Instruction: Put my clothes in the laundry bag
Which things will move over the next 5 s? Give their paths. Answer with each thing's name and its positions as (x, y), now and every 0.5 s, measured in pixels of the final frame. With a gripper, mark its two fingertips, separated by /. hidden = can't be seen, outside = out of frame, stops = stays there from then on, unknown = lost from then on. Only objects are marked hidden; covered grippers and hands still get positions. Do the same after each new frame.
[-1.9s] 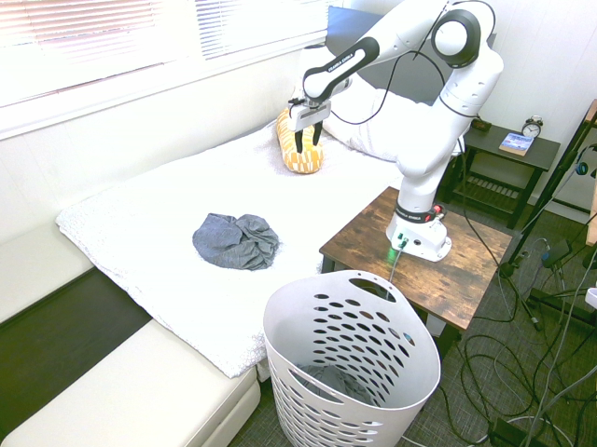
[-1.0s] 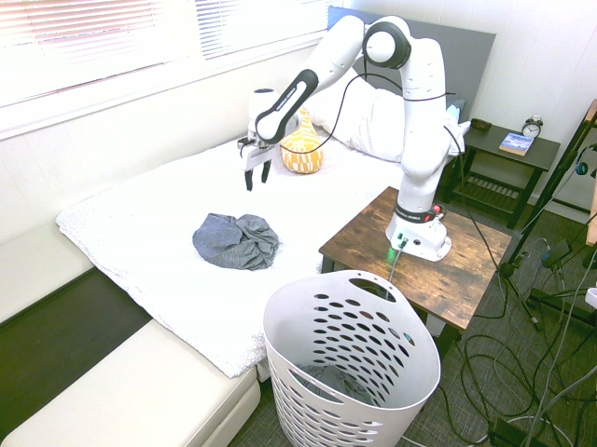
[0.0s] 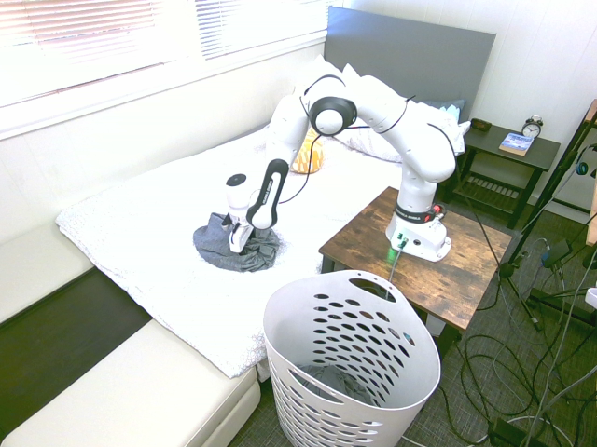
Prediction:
gray shirt: (237, 244) (238, 243) (238, 242) (238, 241) (237, 240) (234, 224) (227, 202) (251, 221) (306, 240) (343, 288) (352, 310)
robot gripper: (242, 258)/(252, 244) (244, 255)/(251, 245) (246, 252)/(251, 246) (246, 246)/(249, 242) (245, 239)/(248, 235) (229, 201)/(233, 197) (234, 156)/(238, 153) (260, 159)/(263, 155) (315, 184)/(318, 178) (363, 242)/(364, 238) (381, 272)/(380, 266)

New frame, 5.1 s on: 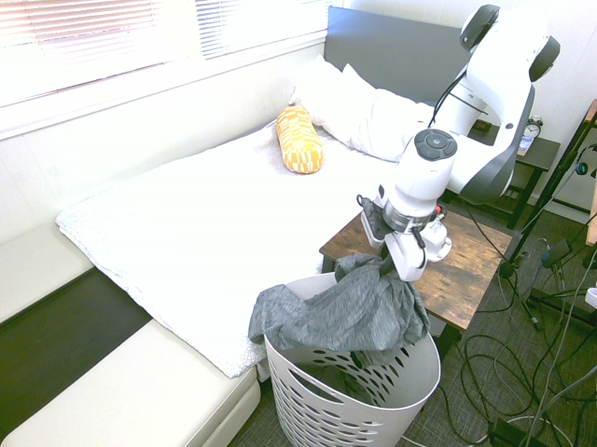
gray shirt: (353, 312) (317, 358) (318, 359) (318, 359) (318, 359) (321, 358) (323, 358) (322, 357) (321, 356) (321, 353) (328, 349)
robot gripper: (382, 275)/(382, 269) (376, 278)/(372, 261) (326, 277)/(326, 258) (286, 296)/(291, 274) (247, 314)/(257, 291) (267, 327)/(274, 303) (272, 321)/(277, 298) (269, 314)/(273, 299) (268, 306)/(271, 301) (268, 293)/(271, 289) (288, 285)/(291, 280)

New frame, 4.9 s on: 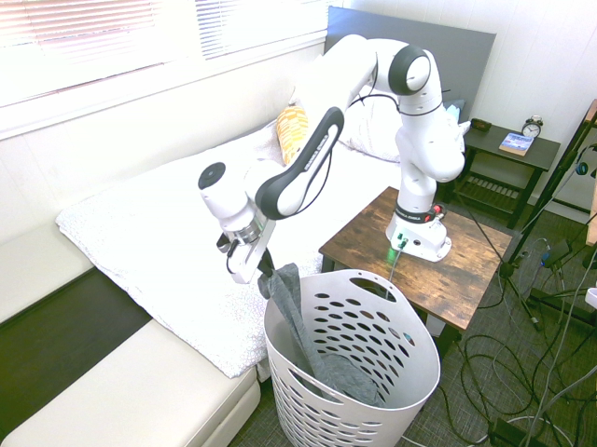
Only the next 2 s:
gray shirt: (322, 348) (342, 352) (339, 366) (340, 376) (340, 376)
robot gripper: (271, 277)/(273, 272) (332, 306)/(334, 299) (328, 307)/(338, 288) (280, 250)/(287, 235) (261, 198)/(276, 183)

